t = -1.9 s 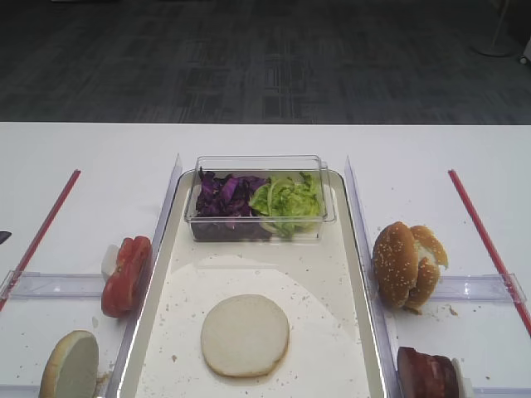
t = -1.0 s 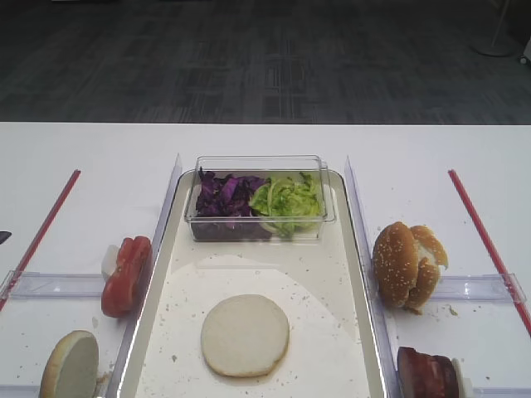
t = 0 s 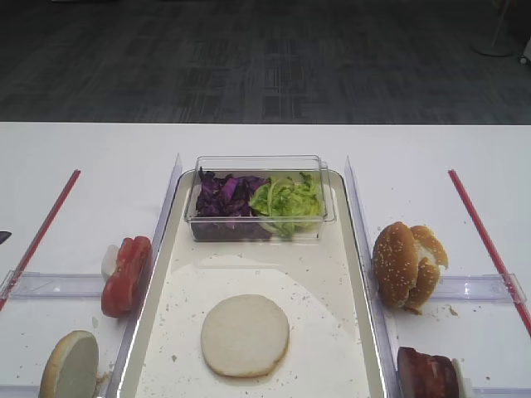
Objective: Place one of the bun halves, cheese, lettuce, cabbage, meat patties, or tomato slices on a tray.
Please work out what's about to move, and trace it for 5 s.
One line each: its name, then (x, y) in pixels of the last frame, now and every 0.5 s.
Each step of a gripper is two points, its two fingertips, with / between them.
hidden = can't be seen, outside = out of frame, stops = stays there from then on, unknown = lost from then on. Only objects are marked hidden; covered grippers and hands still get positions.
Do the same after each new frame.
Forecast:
robot's right gripper: outside outside outside outside (483, 173)/outside (456, 166)/(503, 167) (429, 155)/(475, 159) (354, 144)/(397, 146) (283, 156)/(326, 155) (253, 184)/(296, 185) (254, 192)/(288, 192)

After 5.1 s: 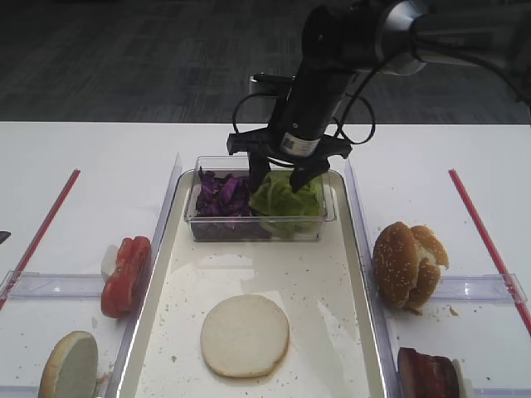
green lettuce leaf: (278, 197) (277, 198) (278, 200) (278, 197) (277, 195) (273, 183) (271, 167) (267, 149) (233, 164) (201, 196) (178, 228)
robot's right gripper: (252, 189)/(284, 189) (260, 199)/(282, 198) (266, 199)/(282, 198) (269, 203)/(280, 202) (268, 189)/(272, 189) (262, 161)/(266, 161) (259, 142)/(263, 142) (256, 125)/(261, 125) (214, 127)/(219, 126) (176, 183)/(182, 181) (148, 200)/(154, 199)

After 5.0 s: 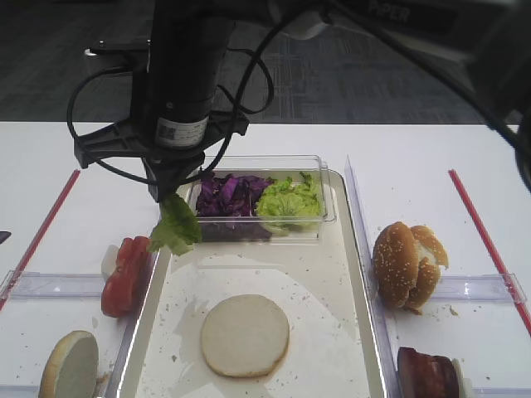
green lettuce leaf: (175, 226) (206, 256) (227, 295) (244, 330) (248, 330) (261, 347) (261, 346) (257, 349) (251, 357) (246, 357) (246, 357)
robot's right gripper: (149, 200)/(154, 198) (174, 226)/(180, 224) (223, 291)/(228, 288) (211, 310)/(217, 307) (216, 309)/(221, 306) (231, 329)/(236, 326) (231, 329)/(236, 326) (227, 343)/(232, 339) (224, 348)/(236, 337) (212, 369)/(263, 322) (212, 368)/(264, 322)

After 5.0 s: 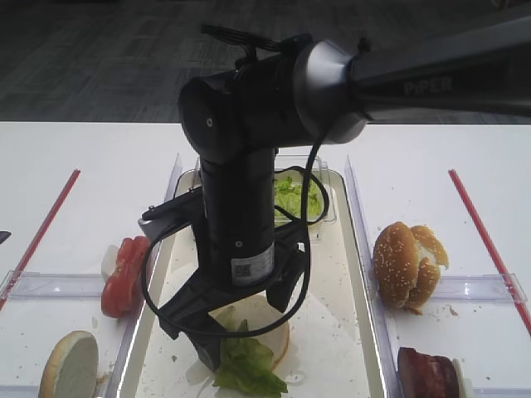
robot's right gripper: (212, 368)/(264, 322) (210, 365)/(262, 320) (165, 299)/(222, 261) (129, 248)/(191, 215) (192, 203)/(245, 178) (357, 128)/(408, 121) (451, 111)/(505, 112) (448, 107)/(501, 110) (486, 169)/outside outside outside

